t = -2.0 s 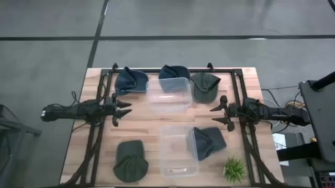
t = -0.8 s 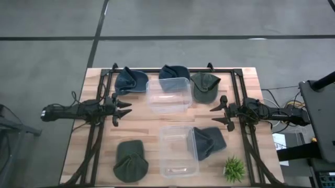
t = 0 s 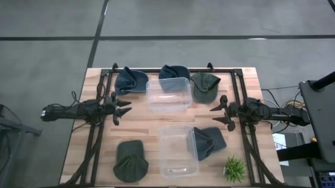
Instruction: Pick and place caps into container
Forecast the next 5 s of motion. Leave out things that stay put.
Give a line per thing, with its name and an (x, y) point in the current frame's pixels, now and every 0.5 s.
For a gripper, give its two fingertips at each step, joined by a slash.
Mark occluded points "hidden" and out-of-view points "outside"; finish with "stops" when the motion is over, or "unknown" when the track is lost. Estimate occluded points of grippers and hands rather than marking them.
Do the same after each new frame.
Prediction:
navy blue cap: (207, 143) (207, 143) (207, 143) (207, 143) (207, 142) (207, 142) (207, 141) (205, 131) (203, 118) (186, 103) (175, 96)
clear plastic container: (178, 151) (178, 151) (178, 151) (178, 151) (178, 151) (178, 151) (178, 151) (177, 150) (176, 150) (171, 149) (170, 149)
robot's left gripper: (130, 104)/(131, 108) (128, 97)/(130, 101) (127, 94)/(127, 96) (126, 93)/(125, 94) stops
robot's right gripper: (212, 118)/(210, 111) (219, 105)/(214, 103) (220, 90)/(216, 91) (212, 117)/(214, 116) (212, 124)/(214, 119) (213, 132)/(213, 126) (212, 133)/(213, 131) (216, 126)/(216, 126) (216, 111)/(216, 111) (198, 89)/(198, 89) (176, 75)/(176, 75)

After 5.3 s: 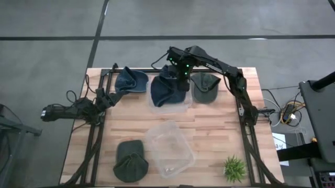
navy blue cap: (168, 91) (170, 93) (171, 97) stops
navy blue cap: (131, 81) (131, 81) (131, 81) (131, 81) (131, 81) (131, 81) (131, 81) (131, 81) (131, 81) (131, 83) (127, 73)
robot's left gripper: (125, 92)/(125, 92) (125, 92)/(125, 92) (125, 92)/(125, 92) (125, 91)/(124, 90) (126, 90)/(128, 91) (132, 94)/(135, 98) (132, 91)/(133, 96) (133, 91)/(134, 95) (135, 90)/(136, 94) (137, 89)/(137, 89) (131, 80)/(131, 80)
robot's right gripper: (178, 83)/(178, 82) (179, 86)/(179, 86) (178, 91)/(179, 87) (173, 83)/(174, 76) (170, 75)/(172, 67) (169, 72)/(171, 65) (168, 76)/(169, 69) stops

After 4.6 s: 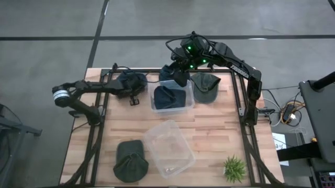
navy blue cap: (131, 83) (126, 70) (128, 58) (150, 59) (151, 58) (148, 61) (151, 64) (160, 76) (166, 87) (167, 92) (169, 93)
robot's left gripper: (136, 89)/(136, 89) (129, 77)/(129, 77) (129, 63)/(129, 63) (146, 70)/(146, 70) (148, 70)/(148, 71) (150, 72)/(151, 72) (138, 62)/(142, 67) (119, 51)/(124, 55) (121, 51)/(125, 56) stops
robot's right gripper: (167, 76)/(168, 69) (167, 73)/(169, 66) (162, 51)/(166, 48) (160, 56)/(165, 55) (159, 57)/(163, 57) (160, 57)/(160, 57) (162, 57)/(162, 57) (174, 67)/(174, 67) (174, 79)/(174, 79) (173, 87)/(173, 87) (182, 96)/(185, 94)

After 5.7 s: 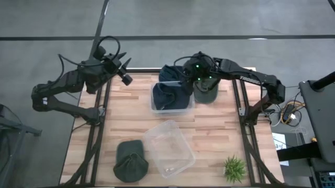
navy blue cap: (174, 78) (174, 78) (174, 78) (174, 78) (174, 78) (174, 78) (174, 78) (174, 76) (174, 66) (172, 54) (169, 67)
robot's left gripper: (126, 53)/(131, 58) (128, 54)/(132, 58) (128, 54)/(132, 58) (128, 54)/(132, 58) (135, 60)/(139, 64) stops
robot's right gripper: (178, 82)/(181, 77) (173, 88)/(174, 84) (173, 87)/(174, 86) (170, 81)/(173, 75) (183, 60)/(187, 56) (186, 65)/(190, 62) (185, 69)/(189, 67) (183, 71)/(186, 69) (184, 59)/(184, 59) (186, 44)/(186, 44) (184, 59)/(184, 59)

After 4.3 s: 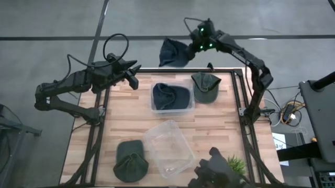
navy blue cap: (174, 54) (170, 55) (169, 86) (171, 92) (174, 98) stops
robot's right gripper: (185, 48)/(185, 48) (185, 48)/(185, 48) (181, 72)/(181, 72) (181, 84)/(181, 84) (184, 91)/(184, 90) (180, 88)/(182, 85) (181, 79)/(186, 73) (201, 77)/(206, 73) (214, 89)/(221, 87) (217, 97)/(224, 96) (215, 95)/(222, 96)

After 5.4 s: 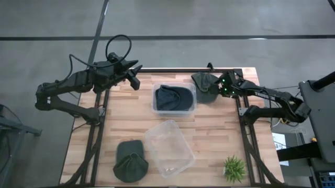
dark green cap: (206, 87) (206, 87) (209, 70) (212, 51) (212, 28) (185, 26) (157, 39) (154, 40) (151, 46) (154, 68) (159, 92)
robot's left gripper: (138, 61)/(142, 65) (138, 61)/(142, 65) (138, 61)/(142, 65) (138, 61)/(142, 65) (138, 56)/(142, 59) (141, 55)/(144, 58) (145, 57)/(148, 60) (148, 60)/(148, 60) (144, 63)/(144, 63) (149, 85)/(149, 85) (160, 127)/(160, 127)
robot's right gripper: (213, 92)/(219, 93) (211, 93)/(215, 93) (214, 82)/(215, 82) (222, 57)/(222, 57) (224, 38)/(224, 38) (198, 36)/(198, 36) (173, 48)/(173, 48) (172, 48)/(172, 47) (184, 40)/(187, 35) (212, 26)/(221, 19) (217, 26)/(226, 20)

